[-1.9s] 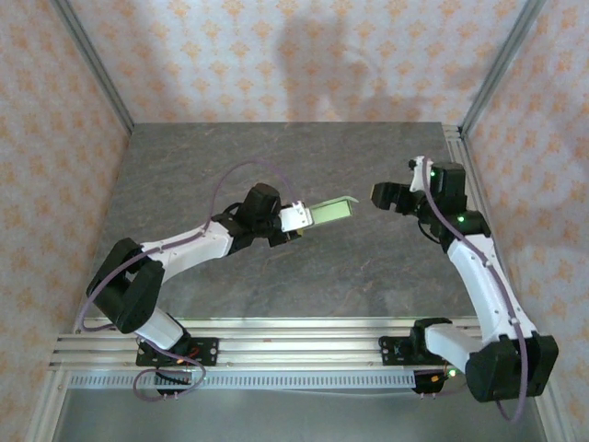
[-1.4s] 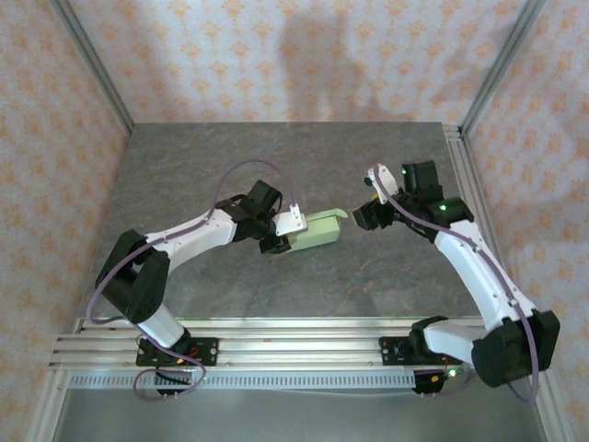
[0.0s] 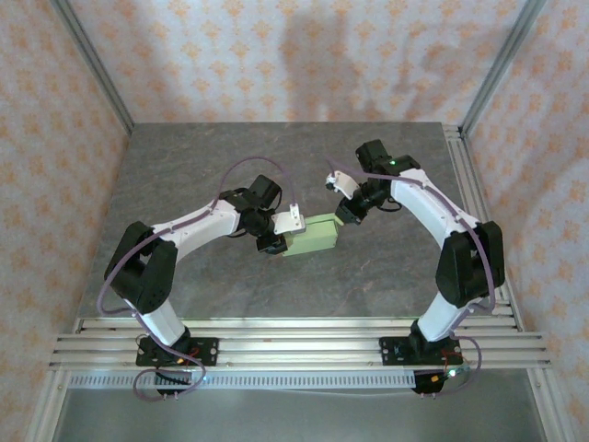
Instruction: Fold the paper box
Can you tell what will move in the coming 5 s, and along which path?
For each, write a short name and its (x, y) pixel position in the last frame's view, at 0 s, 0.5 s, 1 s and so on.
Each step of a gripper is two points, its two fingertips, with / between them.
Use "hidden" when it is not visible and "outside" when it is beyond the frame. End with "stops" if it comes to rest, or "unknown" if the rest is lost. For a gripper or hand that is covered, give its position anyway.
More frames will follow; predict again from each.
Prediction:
light green paper box: (308, 235) (308, 234) (310, 233) (310, 233) (310, 233) (310, 232) (309, 230) (309, 226) stops
robot's left gripper: (283, 237)/(285, 248) (283, 237)/(286, 248) (285, 235)/(288, 246) (285, 235)/(289, 245) (284, 234)/(289, 247) (281, 228)/(290, 247) (265, 214)/(285, 229) (271, 215)/(283, 222) (273, 212)/(284, 218) (275, 206)/(284, 211) (275, 207)/(280, 210)

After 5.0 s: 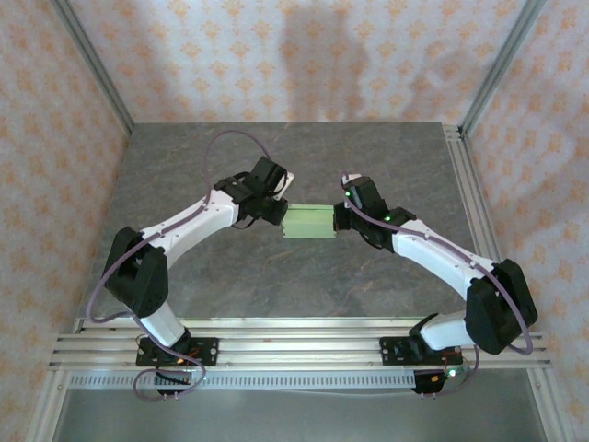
robot's left gripper: (275, 207)/(280, 210) (279, 207)/(279, 208) (283, 205)/(283, 205) (282, 210)/(283, 210) (282, 211)/(282, 211) (282, 211)/(283, 211) (283, 211)/(283, 211) (283, 211)/(283, 211) (283, 216)/(283, 216) (278, 211)/(295, 215) (280, 205)/(289, 205)

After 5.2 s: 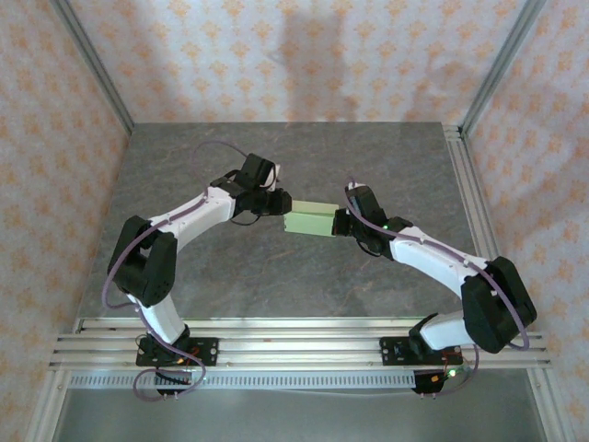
light green paper box: (311, 218) (311, 216) (311, 216) (312, 214) (315, 215) (318, 215) (317, 215) (316, 213) (315, 203) stops
robot's left gripper: (282, 207)/(289, 206) (284, 207)/(288, 206) (283, 206)/(289, 206) (286, 205)/(287, 205) (276, 205)/(296, 203) (293, 174)/(312, 193) (307, 199)/(310, 219) (306, 203)/(305, 215) (304, 193)/(303, 205) (302, 184)/(301, 209) (300, 182)/(302, 212)
robot's right gripper: (339, 217)/(339, 217) (331, 200)/(353, 204) (334, 206)/(339, 207) (338, 204)/(339, 205) (328, 200)/(348, 206) (349, 186)/(375, 191) (354, 199)/(380, 205) stops

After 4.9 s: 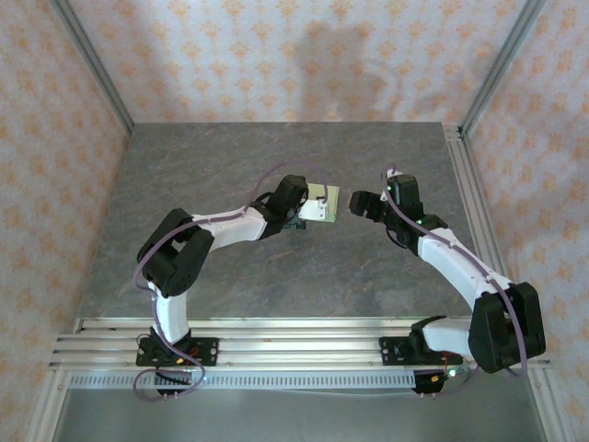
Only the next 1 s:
robot's left gripper: (302, 183)/(302, 213) (253, 170)/(276, 194) (198, 199)/(230, 208)
robot's right gripper: (356, 199)/(381, 204) (365, 193)/(394, 199) (392, 199)/(423, 206)

